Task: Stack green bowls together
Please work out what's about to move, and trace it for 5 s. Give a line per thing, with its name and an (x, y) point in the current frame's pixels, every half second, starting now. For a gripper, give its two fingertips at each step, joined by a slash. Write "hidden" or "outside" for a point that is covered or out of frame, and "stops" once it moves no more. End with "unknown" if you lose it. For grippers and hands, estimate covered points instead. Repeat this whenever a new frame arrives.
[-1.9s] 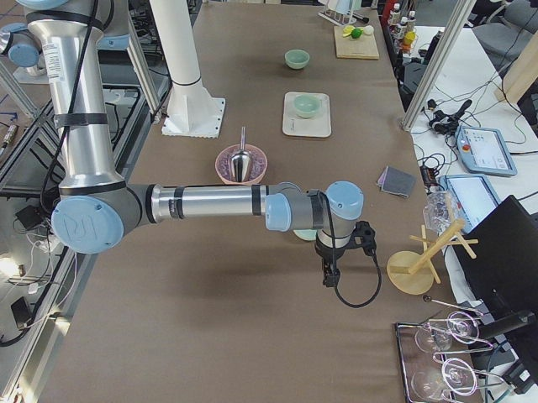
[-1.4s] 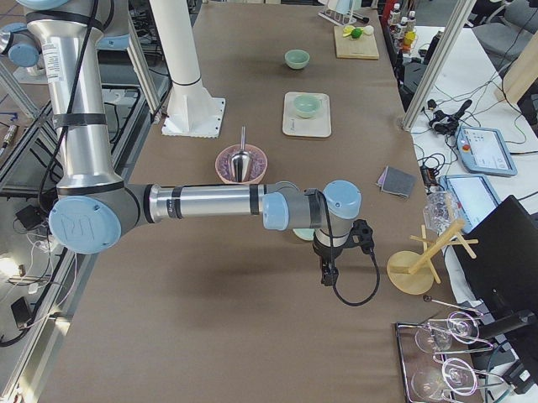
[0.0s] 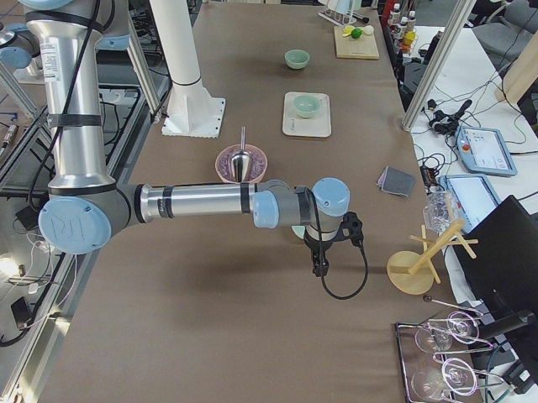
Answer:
green bowl: (308, 226) (308, 226) (308, 226) (308, 226) (309, 226) (314, 216) (320, 181) (327, 146) (331, 117) (323, 109) (316, 102)
robot's left gripper: outside outside/(310, 4) (315, 15)/(314, 22) (315, 24)/(314, 31) (315, 25)/(315, 33) (316, 25)/(315, 33) (315, 33)/(314, 41) (308, 43)/(307, 51) (303, 49)/(301, 56) (299, 55)/(299, 56) (300, 57)/(300, 57)
robot's right gripper: (309, 242)/(316, 269) (309, 230)/(314, 255) (314, 224)/(320, 248) (315, 231)/(320, 253) (314, 239)/(317, 252) (318, 233)/(319, 234) (329, 194)/(329, 196) (330, 148)/(330, 149) (324, 124)/(324, 125) (317, 113)/(317, 114) (311, 106)/(311, 107)

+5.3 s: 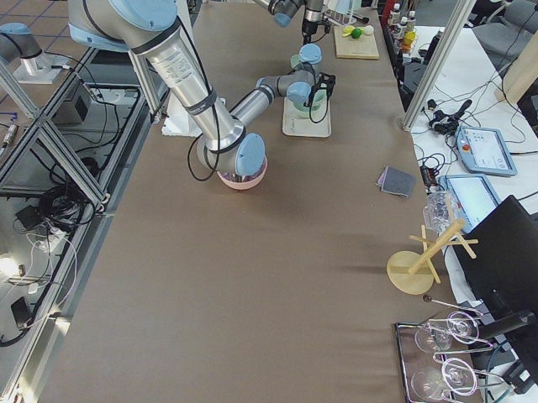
green bowl: (303, 62) (312, 62) (321, 61) (321, 67) (314, 79) (309, 91) (307, 97) stops
robot's left gripper: (302, 58)/(302, 59) (307, 56)/(307, 56) (314, 56)/(314, 56) (317, 65)/(317, 65) (308, 78)/(308, 78) (302, 83)/(302, 83) (300, 85)/(300, 86) (314, 65)/(317, 69) (322, 34)/(321, 39) (319, 8)/(315, 15) outside/(310, 5)
robot's right gripper: (309, 105)/(309, 106) (305, 105)/(305, 106) (303, 100)/(300, 110) (316, 103)/(310, 122) (328, 126)/(323, 146) (333, 133)/(330, 153) (338, 138)/(335, 159) (346, 144)/(344, 166) (350, 178)/(353, 202) (350, 220)/(360, 244) (343, 241)/(354, 267)

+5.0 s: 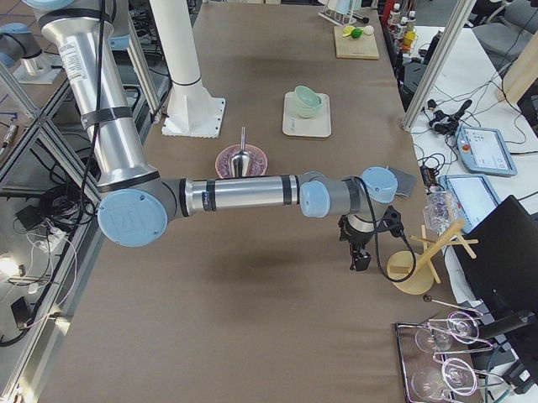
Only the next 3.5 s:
robot's left gripper: outside/(310, 4) outside/(307, 1) outside outside outside stops
robot's right gripper: (343, 241)/(353, 267) (340, 244)/(350, 271) (338, 246)/(348, 273) (338, 247)/(347, 273) (337, 246)/(346, 272) (337, 245)/(347, 271) (337, 246)/(346, 272) (334, 249)/(342, 276)

